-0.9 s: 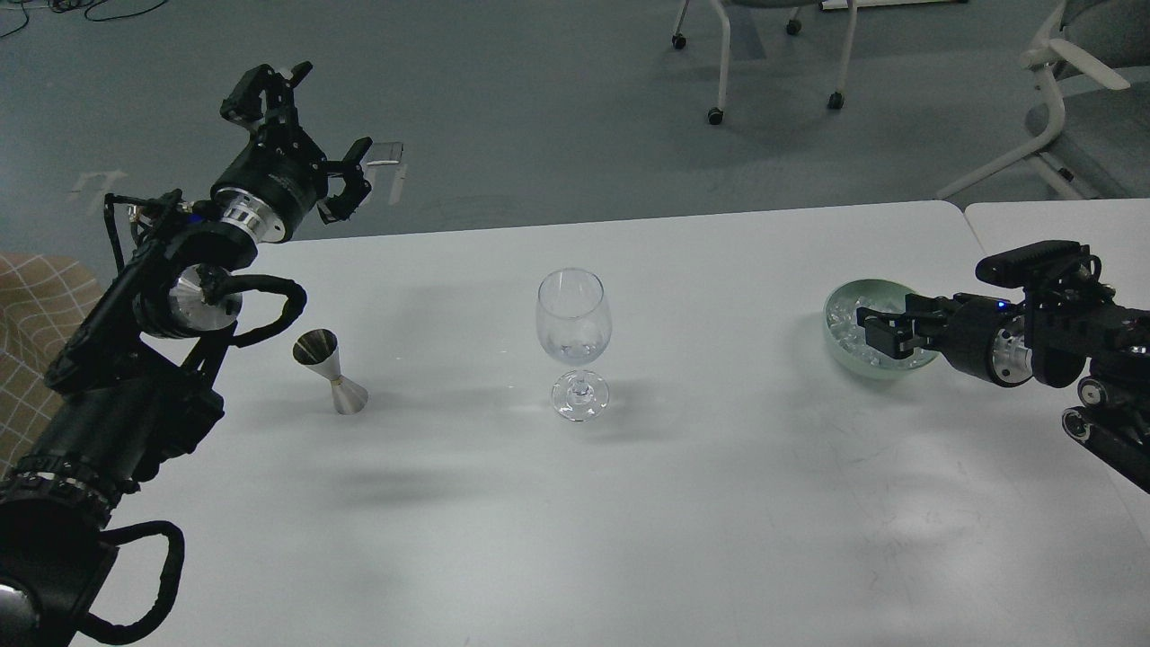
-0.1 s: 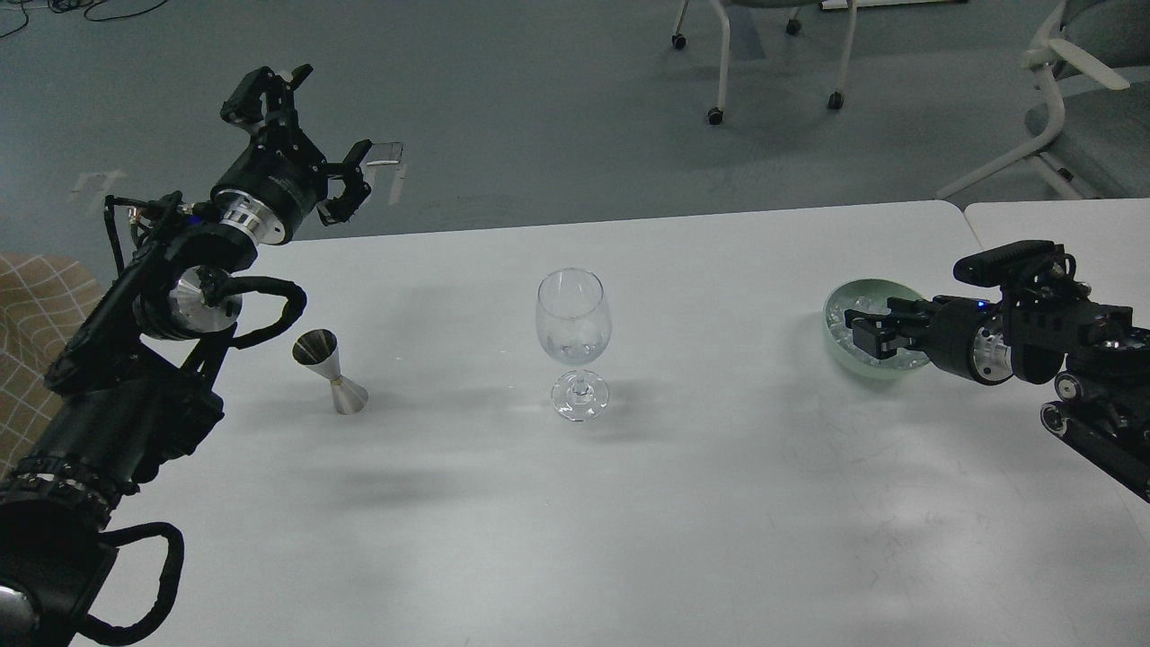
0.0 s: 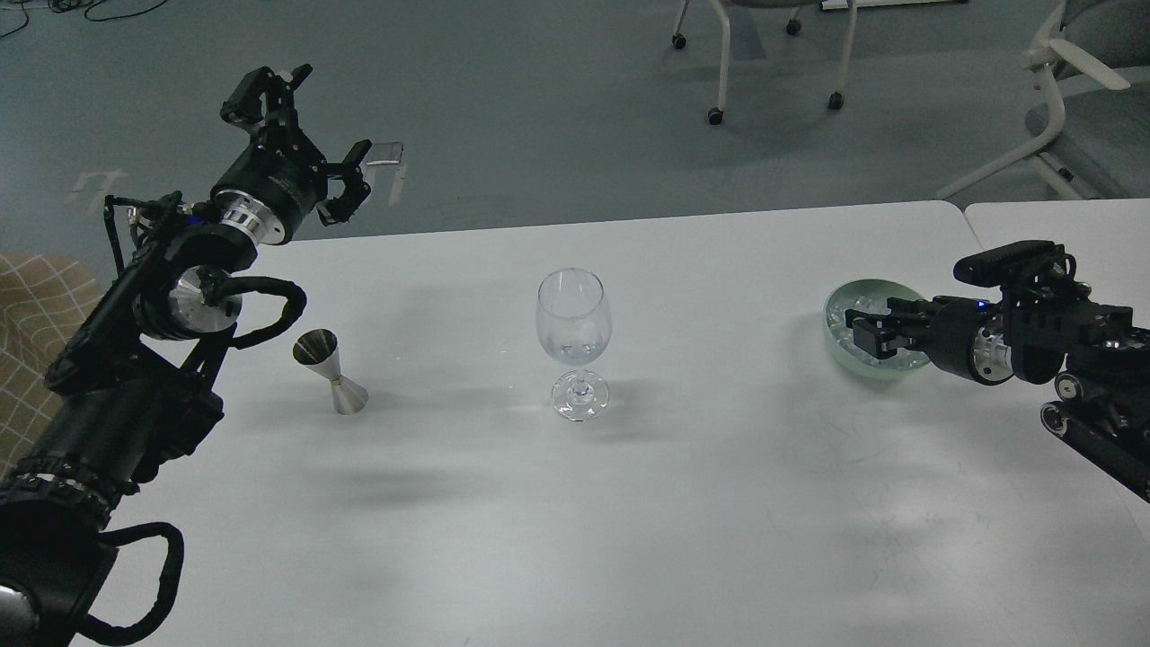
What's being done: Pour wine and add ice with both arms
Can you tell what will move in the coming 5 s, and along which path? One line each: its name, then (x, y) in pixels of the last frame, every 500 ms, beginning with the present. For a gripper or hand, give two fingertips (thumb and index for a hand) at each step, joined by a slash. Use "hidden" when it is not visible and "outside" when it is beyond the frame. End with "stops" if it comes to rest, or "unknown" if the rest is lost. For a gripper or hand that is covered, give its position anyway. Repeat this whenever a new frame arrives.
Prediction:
clear ice cube: (862, 320) (862, 320) (864, 318) (879, 276) (872, 226) (762, 186) (673, 202) (616, 234) (602, 253) (593, 260) (590, 257)
right robot hand: (855, 327)/(846, 315) (862, 325)/(854, 313) (868, 323)/(861, 313) (879, 285)/(872, 274) (870, 237)/(866, 225) (757, 199)/(767, 180) (666, 212)/(680, 194) (607, 242)/(623, 224) (593, 262)/(609, 243) (584, 269)/(602, 249) (581, 265)/(599, 247)
robot's right gripper: (847, 325)/(885, 314) (855, 322)/(882, 314) (863, 325)/(876, 321) (862, 318)/(870, 316) (880, 218)/(888, 215) (751, 192)/(758, 187) (657, 218)/(664, 212) (610, 260)/(616, 253) (595, 281)/(602, 274) (588, 276)/(596, 268) (586, 275)/(597, 264)

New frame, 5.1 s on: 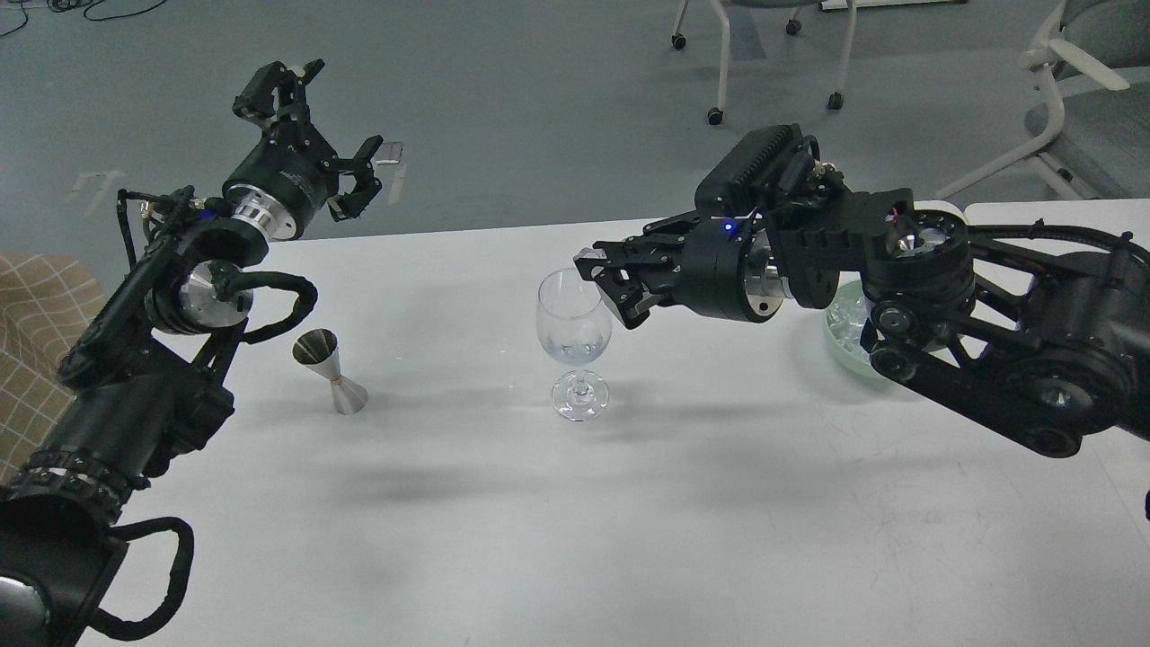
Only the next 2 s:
clear ice cube: (589, 257) (579, 309) (572, 340) stops
right robot hand: (580, 264)/(598, 246) (574, 264)/(598, 240) (573, 231)/(602, 204) (654, 68)/(638, 54) outside
robot's right gripper: (583, 276)/(596, 263) (574, 274)/(597, 253) (572, 251)/(601, 225) outside outside

